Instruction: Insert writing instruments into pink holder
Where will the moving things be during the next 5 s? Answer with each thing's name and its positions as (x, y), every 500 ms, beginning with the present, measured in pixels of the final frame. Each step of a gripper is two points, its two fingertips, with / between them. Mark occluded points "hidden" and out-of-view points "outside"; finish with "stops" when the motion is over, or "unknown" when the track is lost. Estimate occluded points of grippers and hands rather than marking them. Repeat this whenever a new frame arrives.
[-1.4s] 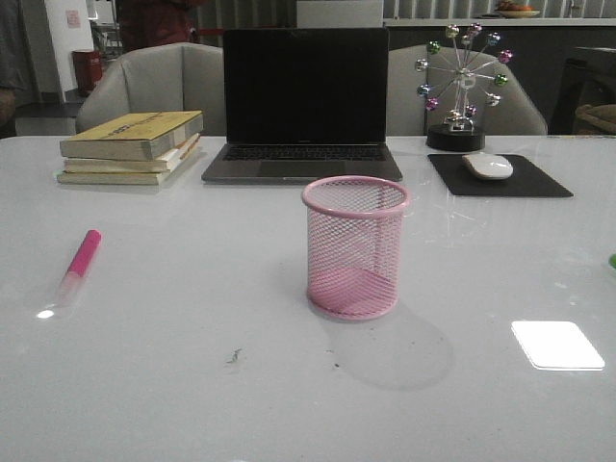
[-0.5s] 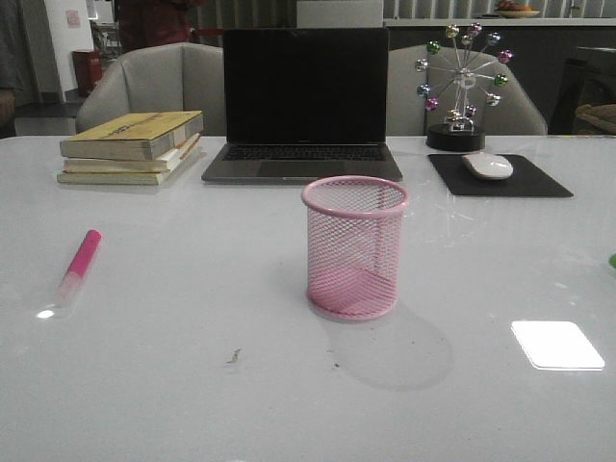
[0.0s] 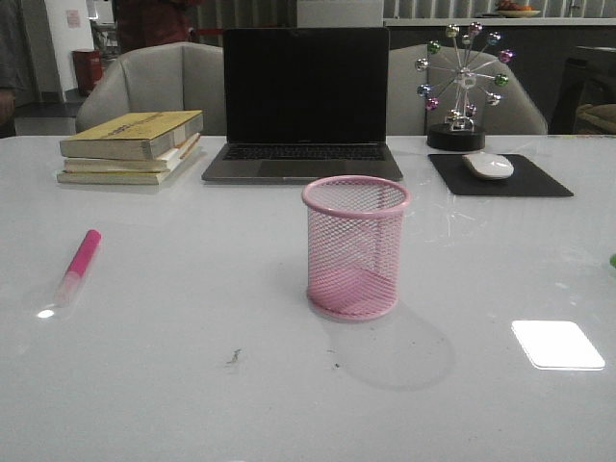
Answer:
green highlighter pen: (613, 261) (613, 261) (613, 261) (613, 261) (613, 261) (613, 261) (613, 261) hidden hidden (596, 131) (457, 70)
robot's right gripper: outside outside outside outside outside outside outside (613, 289)/outside outside (614, 181)/outside outside

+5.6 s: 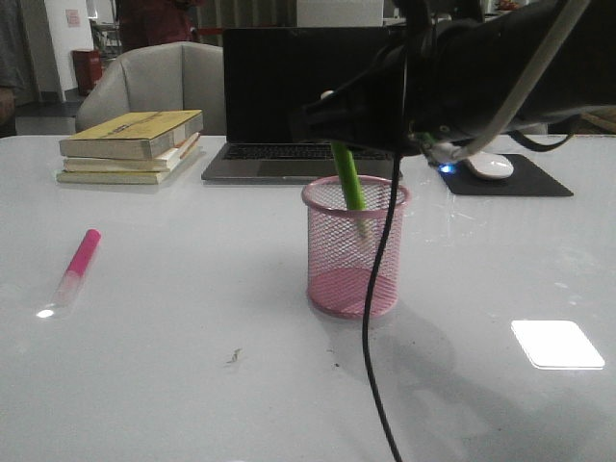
green highlighter pen: (346, 170) (350, 230) stops
pink highlighter pen: (78, 267) (78, 267) (78, 267) (78, 267) (78, 267) (78, 267) (78, 267) (78, 267) (78, 267) (51, 272) (85, 136)
robot's left gripper: outside outside outside outside outside outside (22, 210)/(90, 213) (59, 242)/(119, 244) (67, 256)/(119, 257) (83, 254)/(102, 255) (119, 99)/(139, 100)
robot's right gripper: (329, 133)/(357, 130) (322, 150)/(366, 145) (429, 43)/(483, 45) outside outside stops

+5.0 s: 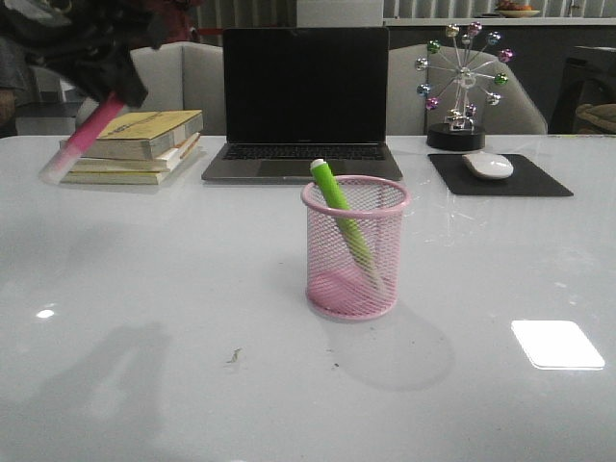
pink highlighter pen: (86, 135) (219, 48) (366, 78) (372, 172) (369, 230) stops
robot's left gripper: (120, 96)/(140, 98) outside (384, 15)/(409, 13) (391, 123)/(414, 126) (380, 120)/(426, 125) (261, 36)/(311, 42) outside outside stops

